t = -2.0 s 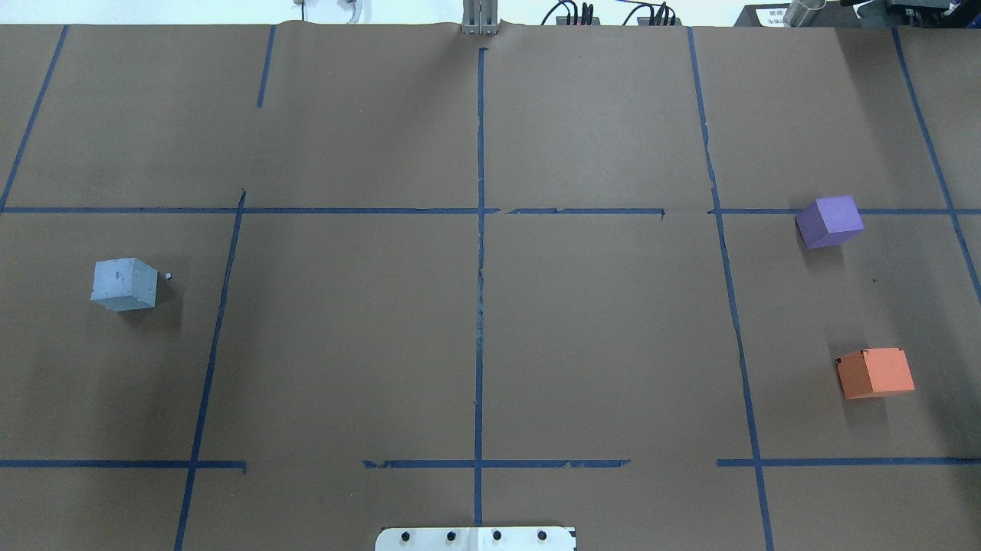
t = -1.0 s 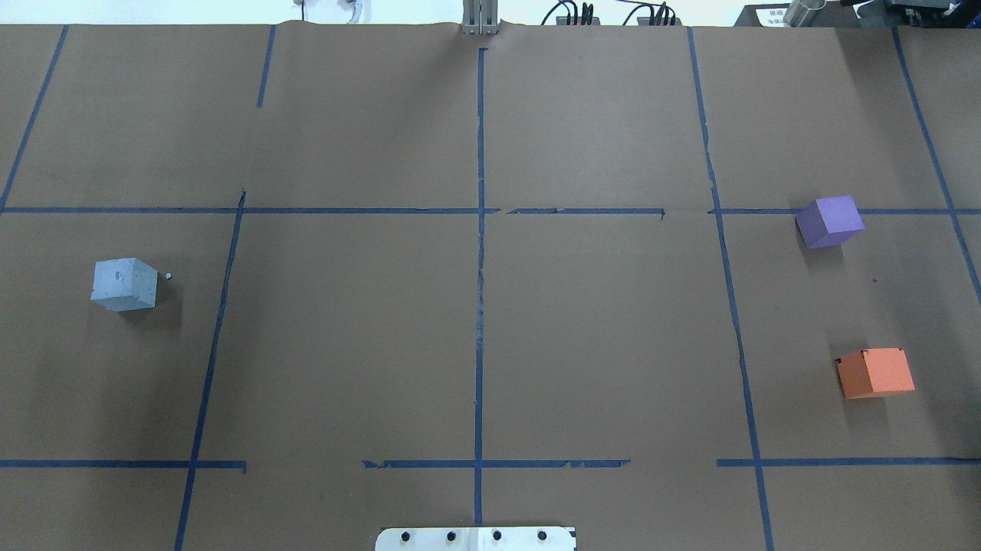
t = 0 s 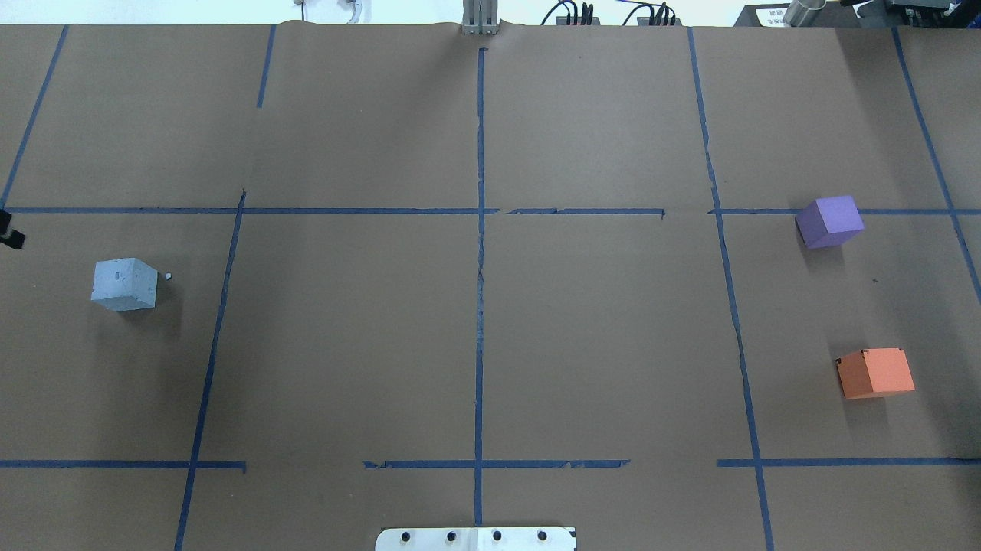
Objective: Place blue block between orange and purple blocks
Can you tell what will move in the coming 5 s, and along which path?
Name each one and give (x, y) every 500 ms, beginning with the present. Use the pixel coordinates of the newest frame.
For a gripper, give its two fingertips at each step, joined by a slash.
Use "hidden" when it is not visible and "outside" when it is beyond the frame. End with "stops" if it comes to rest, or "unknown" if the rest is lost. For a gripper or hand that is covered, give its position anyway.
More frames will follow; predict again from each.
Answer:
light blue foam block: (124, 285) (124, 285) (135, 278) (197, 267) (369, 293) (479, 320) (488, 321) stops
robot's left gripper: outside/(17, 244) (76, 277)/(134, 273) (100, 280)/(156, 278) (175, 247)/(207, 247) (367, 277)/(400, 279) (464, 315)/(496, 316) (462, 298)/(515, 300) (376, 237)/(438, 236) (232, 217)/(294, 222) (201, 216)/(263, 223) (200, 216)/(262, 223)
robot's right gripper: outside outside outside outside outside outside (957, 241)/outside (728, 214)/(784, 231) (511, 264)/(570, 281) (463, 293)/(521, 302) (472, 315)/(524, 315)

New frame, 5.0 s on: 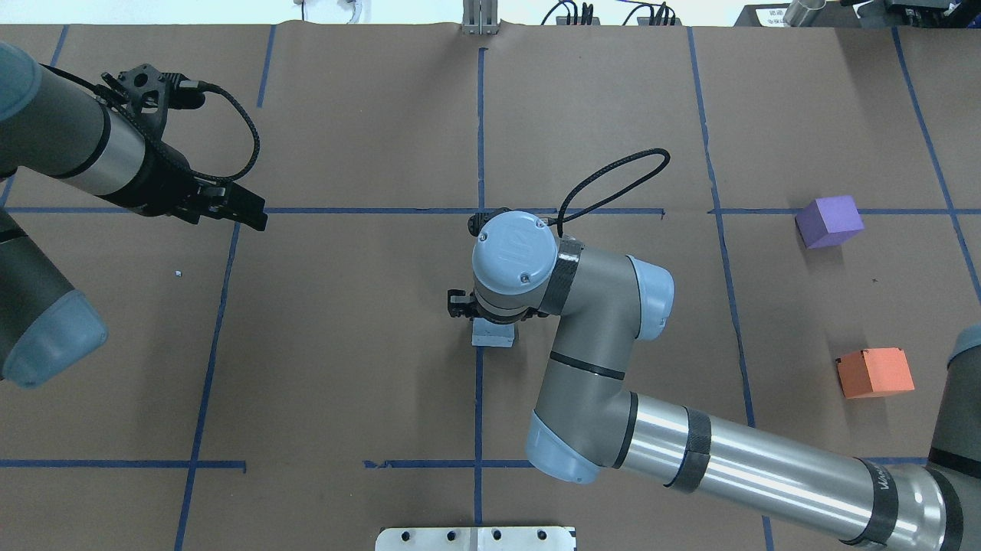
light blue foam block: (494, 321) (526, 310) (672, 281) (842, 271) (856, 281) (850, 282) stops
robot's left gripper: (200, 216)/(262, 223) (200, 215)/(262, 222) (195, 216)/(258, 223) (194, 216)/(257, 222) (194, 216)/(257, 222) (189, 212)/(252, 218) (139, 200)/(202, 211) outside/(29, 211) outside outside outside
robot's right gripper: (474, 315)/(522, 315) (502, 301)/(535, 303) (668, 261)/(701, 263) (823, 264)/(857, 266) (833, 273)/(866, 274) (830, 277)/(862, 278) (822, 274)/(874, 275) (901, 262)/(964, 266) outside outside outside

